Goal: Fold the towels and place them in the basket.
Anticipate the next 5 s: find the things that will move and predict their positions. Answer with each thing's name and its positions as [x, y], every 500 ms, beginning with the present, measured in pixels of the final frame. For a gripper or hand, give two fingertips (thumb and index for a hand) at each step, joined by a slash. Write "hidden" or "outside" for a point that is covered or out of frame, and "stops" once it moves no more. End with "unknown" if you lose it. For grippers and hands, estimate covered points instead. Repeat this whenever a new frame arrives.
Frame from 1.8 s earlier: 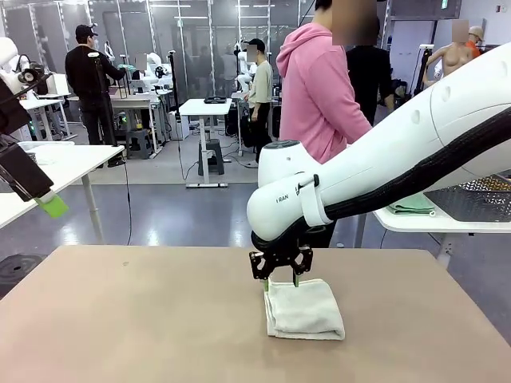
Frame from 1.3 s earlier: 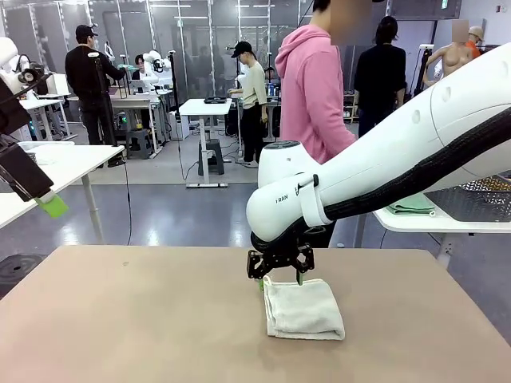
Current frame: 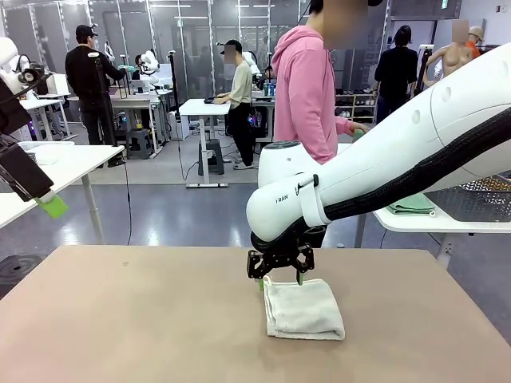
white towel: [303, 310] [303, 310] [303, 310] [303, 310] [303, 310] [303, 311] [301, 311] [300, 311] [296, 311] [309, 310] [326, 310]
green towel: [359, 142] hidden hidden [370, 165] [366, 166] [370, 168] [376, 170] [382, 172] hidden hidden hidden
hand on the left: outside outside [329, 190]/[325, 194] [370, 166]/[366, 172] [374, 168]/[370, 174] [382, 166]/[379, 173] [390, 164]/[389, 171] [399, 161]/[400, 169] outside outside outside
robot's right gripper: [298, 284]/[262, 288] [294, 271]/[257, 272] [350, 276]/[313, 263] [360, 297]/[335, 277] [348, 310]/[325, 288] [340, 313]/[319, 291] [334, 313]/[315, 293] [327, 313]/[314, 300] [319, 308]/[316, 305] stops

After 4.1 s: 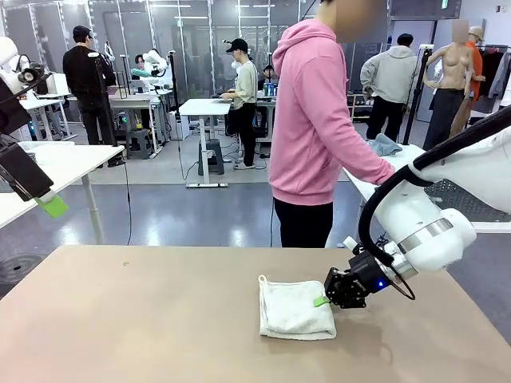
white towel: [295, 310] [312, 310] [329, 310] [346, 310] [401, 312] [420, 316] stops
light blue towel: [381, 145] [381, 145] [381, 145] [381, 145] [381, 145] [381, 145] [382, 144] [385, 141] [374, 145] [312, 173] [250, 202]
hand on the left: outside outside outside [352, 207]/[346, 216] [342, 216]/[333, 225] [329, 207]/[321, 215] [309, 198]/[302, 206] [287, 194]/[282, 201] [265, 191]/[261, 198] [239, 194]/[236, 202] [214, 197]/[210, 205]
hand on the right: outside outside outside outside outside [359, 146]/[365, 144] [366, 139]/[372, 136] [378, 126]/[385, 123] [377, 122]/[384, 119] [323, 150]/[328, 149] [270, 177]/[272, 180]
robot's right gripper: [318, 307]/[317, 306] [318, 307]/[317, 305] [320, 306]/[319, 305] [366, 307]/[364, 305] [431, 310]/[429, 309] [464, 309]/[435, 298] [475, 301]/[439, 290] [468, 298]/[430, 288] [471, 298]/[433, 287] [471, 298]/[433, 287] [474, 275]/[436, 265]

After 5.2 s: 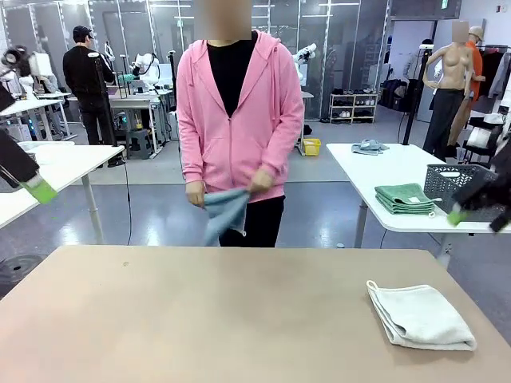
light blue towel: [225, 214] [226, 231] [230, 244] [232, 243] [223, 262] [222, 321] [226, 320] stops
hand on the left: [204, 199]/[200, 207] [220, 207]/[213, 217] [209, 221]/[203, 230] [191, 216]/[186, 223] [155, 187]/[145, 197] [162, 255]/[152, 258] [175, 270]/[166, 269] [190, 240]/[182, 242] [206, 242]/[199, 247] [230, 246]/[224, 253] outside
hand on the right: [248, 188]/[250, 192] [232, 198]/[236, 205] [245, 210]/[249, 217] [267, 209]/[272, 216] [289, 193]/[297, 202] [288, 263]/[295, 271] [283, 276]/[289, 281] [304, 236]/[317, 242] [289, 209]/[297, 217] [281, 194]/[283, 201] [305, 175]/[309, 180]
robot's left gripper: [49, 198]/[25, 184] [7, 174]/outside outside outside outside outside outside outside outside outside [36, 247]/[52, 198]
robot's right gripper: [486, 235]/[449, 226] outside/[492, 148] outside/[484, 153] outside/[485, 147] outside/[485, 147] outside/[485, 147] outside/[485, 147] outside/[485, 147] [509, 141]/[482, 151] [486, 141]/[475, 169] [396, 215]/[407, 263]

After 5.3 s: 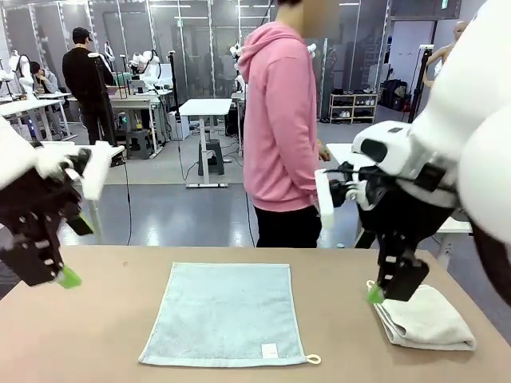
gray towel: hidden hidden [368, 148] hidden [362, 146] [357, 160] [377, 146] [396, 132] [410, 128] [400, 154] [385, 163]
hand on the left: outside outside outside [348, 183]/[345, 190] [370, 132]/[368, 144] [377, 130]/[374, 140] [396, 118]/[394, 128] [416, 106]/[414, 116] [425, 107]/[424, 117] [398, 142]/[395, 151] [380, 154]/[375, 164]
hand on the right: [322, 158]/[328, 160] outside outside [350, 139]/[356, 139] [362, 126]/[370, 124] [363, 123]/[371, 122] [374, 111]/[381, 112] [385, 98]/[391, 101] [388, 97]/[393, 101] [373, 120]/[378, 124] outside
robot's left gripper: [73, 280]/[88, 233] [101, 313]/[115, 265] [106, 315]/[120, 268] [111, 334]/[125, 288] [127, 349]/[140, 307] [141, 361]/[153, 321] [150, 368]/[162, 328] [152, 375]/[162, 335] [148, 380]/[158, 341] [147, 381]/[157, 346] [152, 370]/[155, 358]
robot's right gripper: [363, 250]/[374, 300] [336, 272]/[344, 320] [333, 273]/[339, 320] [325, 293]/[333, 340] [302, 315]/[311, 359] [297, 323]/[305, 366] [301, 343]/outside [299, 344]/outside [299, 345]/outside [300, 346]/outside [297, 356]/[299, 368]

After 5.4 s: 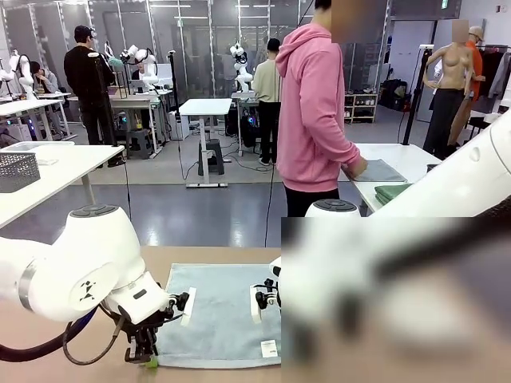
light blue towel: [227, 318] [227, 317] [226, 316] [225, 313] [225, 309] [225, 305] stops
gray towel: [374, 171] [376, 170] [380, 170] [387, 174] hidden hidden hidden hidden hidden hidden hidden
hand on the left: [366, 164]/[359, 174] [394, 159]/[387, 167] [406, 162]/[399, 169] [409, 170]/[402, 175] outside outside outside outside outside outside outside
robot's left gripper: [153, 366]/[155, 358] [154, 361]/[154, 359] [153, 342]/[154, 340] [153, 329]/[153, 328] [154, 309]/[154, 307] [160, 276]/[160, 275] [169, 271]/[169, 270] [169, 270]/[169, 270] [170, 273]/[170, 272] [172, 279]/[172, 278] [169, 285]/[171, 276]
robot's right gripper: [297, 357]/[297, 361] [295, 354]/[296, 357] [294, 335]/[295, 338] [295, 325]/[296, 328] [289, 301]/[289, 303] [290, 276]/[290, 278] [286, 270]/[286, 272] [285, 268]/[285, 270] [283, 269]/[283, 270] [285, 274]/[285, 275] [287, 273]/[286, 280]

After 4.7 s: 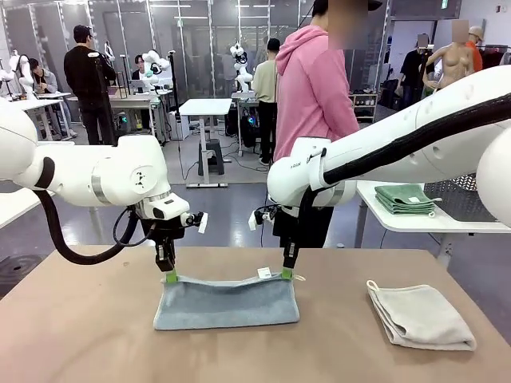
gray towel: hidden hidden hidden [377, 168] hidden [407, 191] [408, 193] hidden hidden hidden hidden
hand on the left: outside outside outside outside outside [415, 199]/[410, 207] [390, 207]/[382, 216] outside outside outside outside
robot's left gripper: [171, 279]/[171, 279] [169, 287]/[172, 269] [169, 277]/[168, 258] [172, 270]/[165, 253] [156, 253]/[139, 237] [155, 256]/[139, 241] [127, 224]/[107, 208] [6, 146]/outside outside outside outside
robot's right gripper: [287, 275]/[286, 276] [288, 265]/[284, 281] [286, 258]/[282, 272] [292, 250]/[277, 266] [296, 257]/[271, 267] [296, 258]/[270, 268] [304, 267]/[275, 274] [307, 282]/[274, 284] [308, 292]/[275, 293] [290, 297]/[288, 297] [287, 296]/[283, 296]

